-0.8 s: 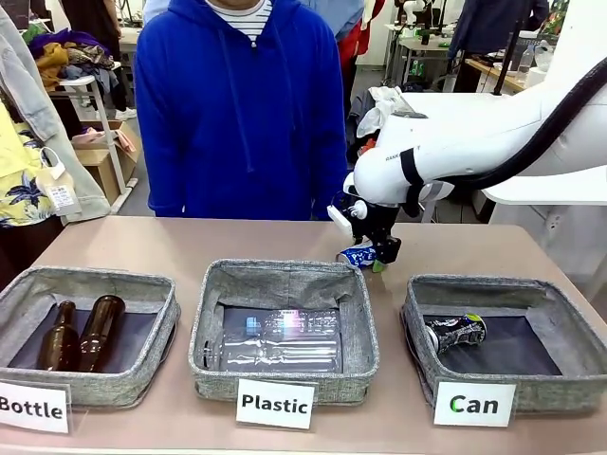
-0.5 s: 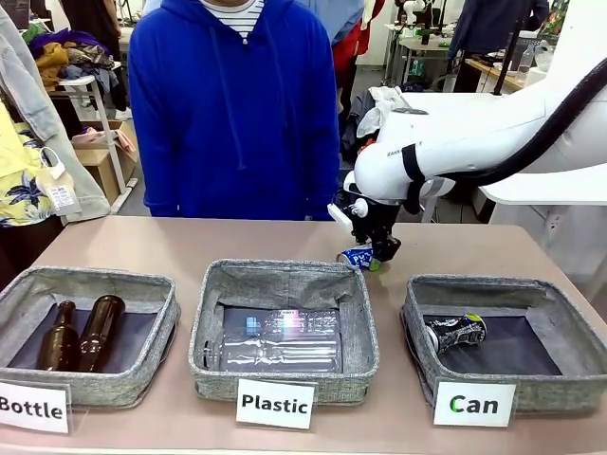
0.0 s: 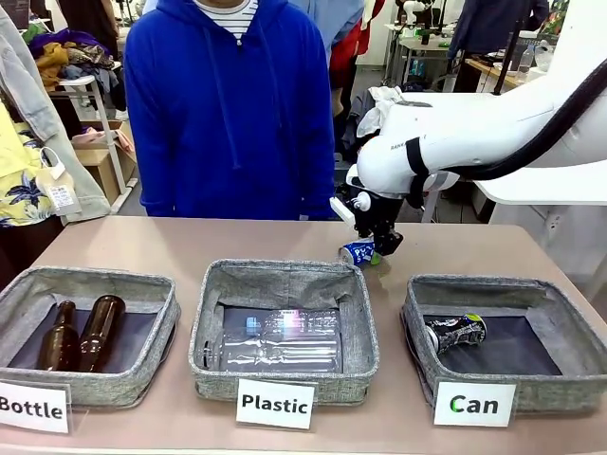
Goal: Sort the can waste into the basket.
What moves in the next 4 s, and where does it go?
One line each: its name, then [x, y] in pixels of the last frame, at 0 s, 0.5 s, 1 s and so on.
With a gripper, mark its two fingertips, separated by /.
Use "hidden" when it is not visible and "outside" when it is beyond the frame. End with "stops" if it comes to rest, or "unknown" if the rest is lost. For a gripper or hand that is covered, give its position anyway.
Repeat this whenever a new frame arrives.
blue Pocari Sweat can: [363, 250] [427, 256] [491, 262] [496, 290] [545, 318] [531, 334] stops
robot's right gripper: [359, 252]/[370, 264] [430, 220]/[444, 232] [496, 264]/[509, 281] [488, 272]/[503, 295] [479, 267]/[502, 302] [463, 275]/[487, 303] [494, 240]/[542, 246] [488, 236]/[537, 241] [491, 236]/[540, 242]

